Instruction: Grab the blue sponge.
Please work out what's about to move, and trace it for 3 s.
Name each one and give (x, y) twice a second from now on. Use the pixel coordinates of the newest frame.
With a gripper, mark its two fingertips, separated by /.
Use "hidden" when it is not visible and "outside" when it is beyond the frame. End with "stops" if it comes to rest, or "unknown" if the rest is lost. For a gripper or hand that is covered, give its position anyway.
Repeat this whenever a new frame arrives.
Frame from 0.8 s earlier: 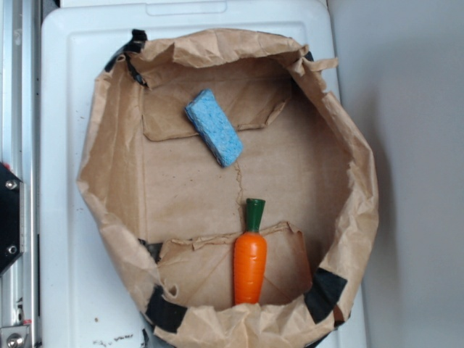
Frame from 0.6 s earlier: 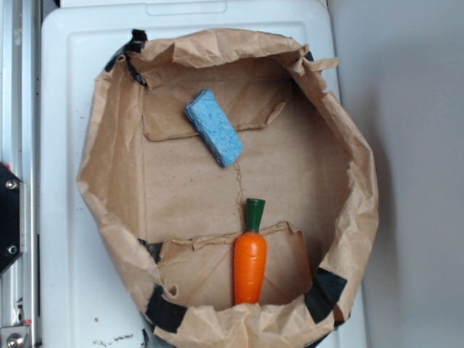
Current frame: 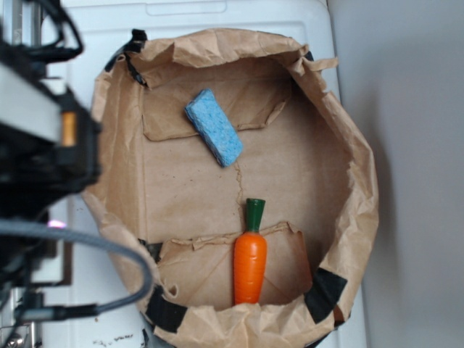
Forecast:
black robot gripper: outside (109, 149)/(185, 156) (150, 133)/(224, 146) (169, 125)/(241, 141) (175, 124)/(241, 141) (185, 123)/(242, 141) (194, 122)/(243, 141)

